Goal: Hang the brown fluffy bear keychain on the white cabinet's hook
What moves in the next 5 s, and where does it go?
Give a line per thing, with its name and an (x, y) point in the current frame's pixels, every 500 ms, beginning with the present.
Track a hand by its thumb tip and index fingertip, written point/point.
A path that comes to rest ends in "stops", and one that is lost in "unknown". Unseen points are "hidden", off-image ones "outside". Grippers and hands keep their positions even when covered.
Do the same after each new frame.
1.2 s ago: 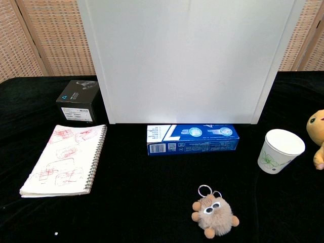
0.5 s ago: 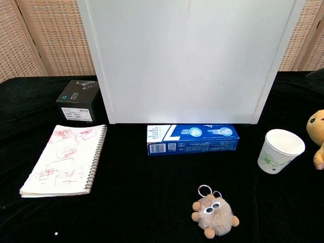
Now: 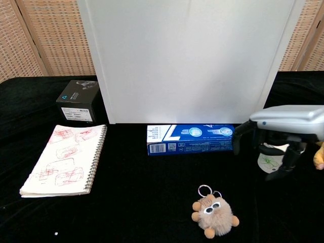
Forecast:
brown fluffy bear keychain: (215, 214) (215, 214) (215, 214) (215, 214) (215, 214) (214, 214) (214, 212) (207, 201) (204, 168) (216, 105) (219, 52)
silver and black robot hand: (267, 178)/(236, 153) (224, 179)/(210, 167) (206, 180)/(198, 175) (200, 187)/(195, 181) (199, 187)/(195, 183) (198, 188)/(195, 184) (195, 184)/(193, 182) (192, 170)/(191, 167) (204, 135)/(202, 132) (218, 58)/(216, 54) (225, 6)/(223, 3)

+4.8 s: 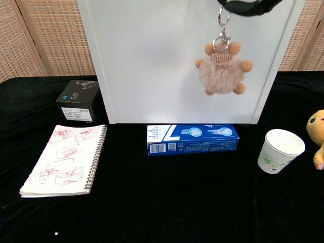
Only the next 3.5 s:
brown fluffy bear keychain: (223, 65) (213, 32) (200, 35) (196, 28) (194, 30) (192, 42) stops

